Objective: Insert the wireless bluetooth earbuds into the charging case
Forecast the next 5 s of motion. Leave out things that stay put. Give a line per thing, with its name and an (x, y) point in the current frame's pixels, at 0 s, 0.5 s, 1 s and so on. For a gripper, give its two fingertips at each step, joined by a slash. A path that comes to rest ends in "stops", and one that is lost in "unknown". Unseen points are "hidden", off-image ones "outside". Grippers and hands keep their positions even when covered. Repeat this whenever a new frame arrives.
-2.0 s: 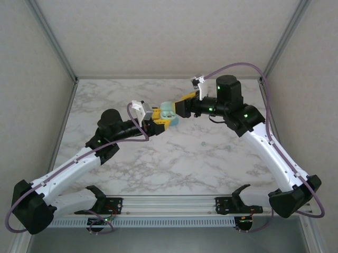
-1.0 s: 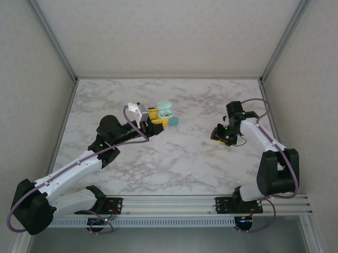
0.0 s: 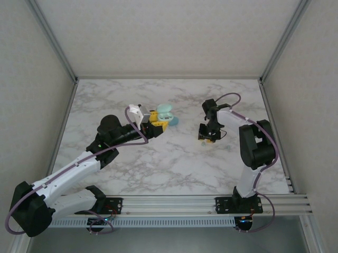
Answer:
mint green earbud: (203, 143) (203, 143) (197, 136) (191, 129) (183, 122) (176, 115) (170, 113) (168, 113) stops
robot's left gripper: (163, 115)/(166, 120) (162, 115)/(166, 120) (162, 115)/(166, 121) (157, 112)/(161, 117) (152, 109)/(156, 114) (155, 112)/(158, 118) (159, 114)/(162, 119) stops
robot's right gripper: (201, 141)/(206, 142) (201, 143)/(205, 144) (202, 144)/(205, 144) (184, 124)/(185, 125) (177, 114)/(177, 116) (176, 109)/(177, 111) (168, 110)/(169, 111) stops

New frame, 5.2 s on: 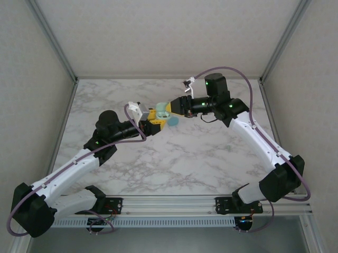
mint green earbud: (229, 148) (229, 148) (229, 148) (229, 148) (227, 147) (219, 147) (201, 148) (197, 148) (193, 147) stops
robot's right gripper: (166, 110)/(169, 112) (174, 109)/(180, 110) (224, 132)/(232, 138) (224, 148)/(232, 153) (224, 145)/(230, 149) (218, 148)/(221, 149) (196, 149)/(200, 149) (187, 148)/(193, 147) (181, 147)/(187, 146) (187, 144)/(196, 146) (186, 147)/(194, 150)

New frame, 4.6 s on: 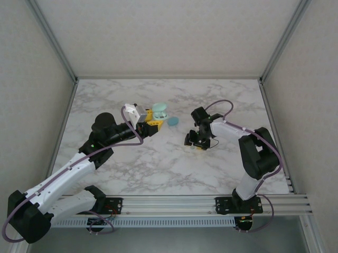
mint green earbud: (192, 147) (192, 147) (189, 145) (186, 145) (183, 144) (180, 143) (180, 142) stops
robot's right gripper: (187, 146)/(196, 149) (186, 147)/(194, 150) (183, 143)/(189, 145) (181, 143)/(188, 145) (180, 145)/(186, 147) (175, 141)/(181, 142) (176, 138)/(183, 139) (176, 142)/(184, 143) (173, 143)/(180, 144) (173, 141)/(179, 142) (174, 141)/(179, 141)

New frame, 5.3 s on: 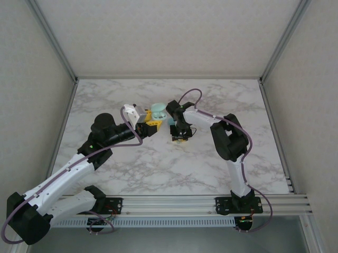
mint green earbud: (178, 142) (179, 139) (183, 126) (180, 114) (172, 112) (163, 112) (158, 113) stops
robot's right gripper: (175, 142)/(180, 142) (176, 142)/(179, 142) (180, 124)/(182, 125) (179, 110)/(179, 111) (166, 107)/(167, 108) (157, 112)/(158, 113) (157, 112)/(159, 113) (158, 111)/(161, 112) (158, 111)/(161, 112) (158, 111)/(162, 112) (163, 107)/(168, 107)

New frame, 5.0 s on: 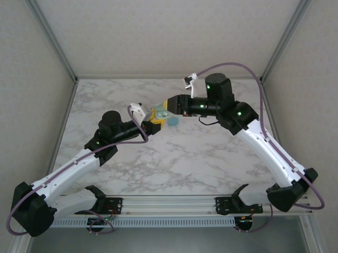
mint green charging case: (162, 111) (163, 113) (165, 115) (165, 115) (164, 116) (164, 114) (164, 112) (164, 112) (163, 113) (168, 117) (174, 129)
robot's left gripper: (159, 113)/(163, 118) (161, 115)/(164, 121) (162, 117)/(165, 123) (162, 116)/(165, 122) (160, 114)/(164, 120) (161, 111)/(165, 117) (161, 110)/(165, 116) (162, 110)/(166, 116) (162, 111)/(166, 117) (160, 110)/(167, 119) (142, 101)/(155, 110)
robot's right gripper: (163, 107)/(168, 107) (183, 95)/(191, 98) (171, 91)/(179, 96) (163, 103)/(171, 108) (166, 113)/(172, 117) (165, 112)/(167, 118) (164, 111)/(165, 116) (164, 112)/(165, 116) (165, 112)/(166, 115) (168, 113)/(169, 116) (178, 130)/(180, 133)

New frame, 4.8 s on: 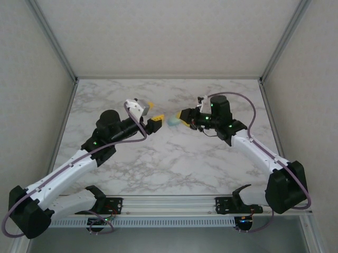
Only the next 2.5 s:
mint green charging case: (174, 120) (173, 142) stops
robot's left gripper: (151, 105)/(162, 114) (138, 103)/(153, 110) (136, 105)/(152, 112) (125, 104)/(146, 109) (93, 119)/(113, 117) (96, 126)/(114, 123)
robot's right gripper: (177, 118)/(179, 120) (173, 139)/(176, 142) (171, 138)/(177, 142) (201, 117)/(217, 119) (220, 129)/(238, 130) (218, 127)/(235, 128)

